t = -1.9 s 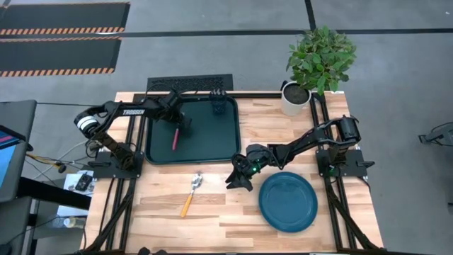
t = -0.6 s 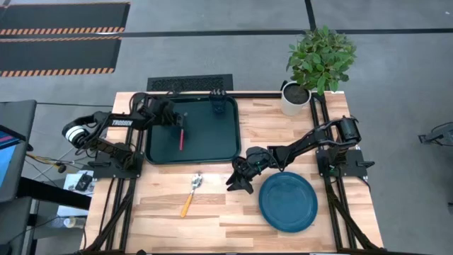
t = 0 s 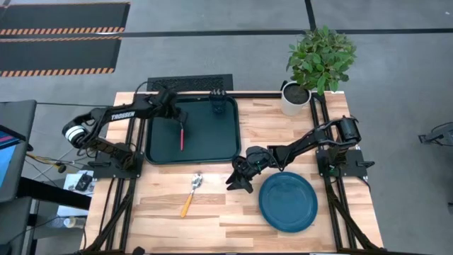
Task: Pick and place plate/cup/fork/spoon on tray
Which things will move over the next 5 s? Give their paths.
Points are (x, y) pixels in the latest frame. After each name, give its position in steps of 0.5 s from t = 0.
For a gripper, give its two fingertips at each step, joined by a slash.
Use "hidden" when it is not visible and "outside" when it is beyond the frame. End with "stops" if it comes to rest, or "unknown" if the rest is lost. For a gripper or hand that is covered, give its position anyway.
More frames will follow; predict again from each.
fork with pink handle: (182, 131) (182, 131) (180, 131) (188, 131) (180, 129) (176, 132) (168, 132) stops
robot's left gripper: (179, 112)/(181, 113) (181, 113)/(183, 114) (180, 116)/(181, 117) (190, 117)/(190, 117) (181, 114)/(181, 114) (179, 119)/(179, 119) (176, 122)/(180, 123) (171, 118)/(177, 120) (163, 129)/(164, 129) (163, 133)/(163, 133) (162, 135)/(162, 135)

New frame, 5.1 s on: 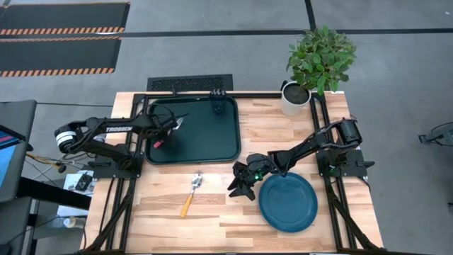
fork with pink handle: (169, 132) (171, 137) (176, 140) (176, 137) (173, 132) (173, 132) (171, 132) stops
robot's right gripper: (229, 196)/(228, 190) (228, 196)/(227, 189) (223, 187)/(224, 180) (211, 167)/(212, 161) (207, 160)/(208, 157) (206, 153)/(208, 150) (204, 151)/(206, 148) stops

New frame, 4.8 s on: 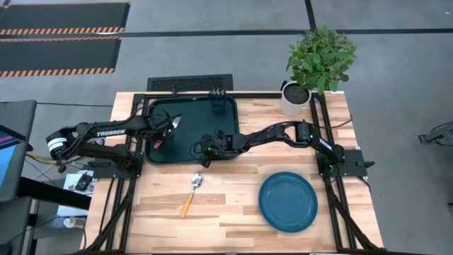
robot's left gripper: (158, 137)/(158, 137) (158, 142)/(158, 142) (164, 145)/(164, 145) (171, 145)/(171, 145) (168, 142)/(168, 142) (185, 148)/(186, 148) (198, 163)/(201, 170) (199, 168)/(201, 175) (194, 170)/(196, 177) (190, 170)/(193, 177) (192, 174)/(195, 181)
robot's right gripper: (202, 149)/(204, 147) (202, 149)/(204, 147) (202, 149)/(203, 147) (202, 149)/(203, 147) (202, 149)/(203, 147) (215, 162)/(215, 158) (251, 183)/(252, 176) (254, 190)/(255, 183) stops

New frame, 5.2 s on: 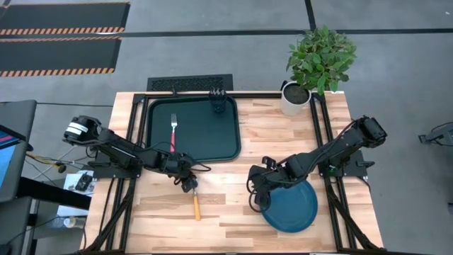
spoon with orange handle: (195, 198) (196, 203) (192, 183) (183, 146) (171, 133) (164, 129) stops
robot's left gripper: (193, 176)/(195, 180) (196, 183)/(196, 183) (194, 162)/(194, 163) (182, 120)/(182, 120) (164, 119)/(164, 119) (158, 114)/(158, 114) (165, 110)/(165, 110) stops
robot's right gripper: (252, 188)/(254, 182) (252, 188)/(253, 181) (252, 187)/(253, 180) (252, 186)/(253, 180) (252, 184)/(253, 178) (253, 180)/(254, 174) stops

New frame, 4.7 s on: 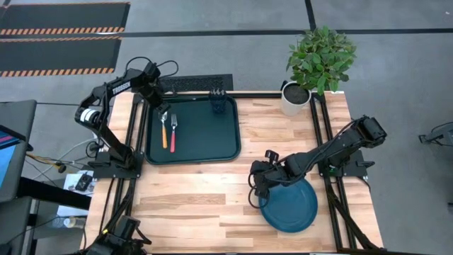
blue plate: (288, 202) (288, 202) (288, 202) (288, 202) (288, 202) (288, 202) (288, 202) (281, 196) (270, 183) (257, 168) (243, 157)
robot's left gripper: (164, 109)/(165, 110) (164, 109)/(165, 109) (170, 107)/(171, 108) (184, 135)/(185, 136) (197, 143)/(197, 145) (217, 157)/(219, 161) (250, 177)/(251, 184) (249, 179)/(251, 185) (240, 175)/(241, 181) (215, 138)/(219, 146) (210, 144)/(212, 152)
robot's right gripper: (254, 177)/(256, 171) (254, 177)/(256, 171) (253, 175)/(256, 170) (268, 171)/(272, 162) (294, 178)/(301, 170) (301, 180)/(311, 175) (306, 185)/(315, 181) (304, 185)/(305, 184) (294, 173)/(295, 173) (283, 157)/(283, 157) (268, 145)/(269, 145)

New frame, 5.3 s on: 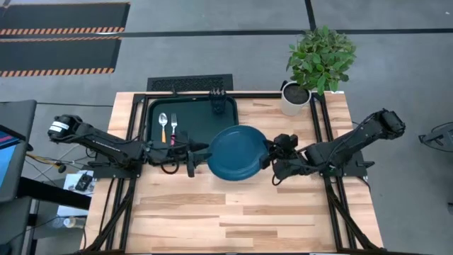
blue plate: (238, 153) (234, 148) (230, 140) (226, 132) (221, 127) (217, 126) (213, 127) (213, 131) stops
robot's left gripper: (210, 146)/(212, 154) (209, 145)/(211, 150) (207, 143)/(208, 143) (205, 135)/(205, 135) (197, 120)/(197, 120) (196, 127)/(196, 127) (193, 128)/(193, 128) (194, 133)/(194, 133) (192, 134)/(193, 134) (191, 134)/(194, 133) (191, 133)/(196, 133)
robot's right gripper: (264, 140)/(264, 140) (259, 135)/(259, 135) (258, 136)/(260, 135) (259, 134)/(267, 128) (270, 128)/(279, 122) (271, 133)/(280, 128) stops

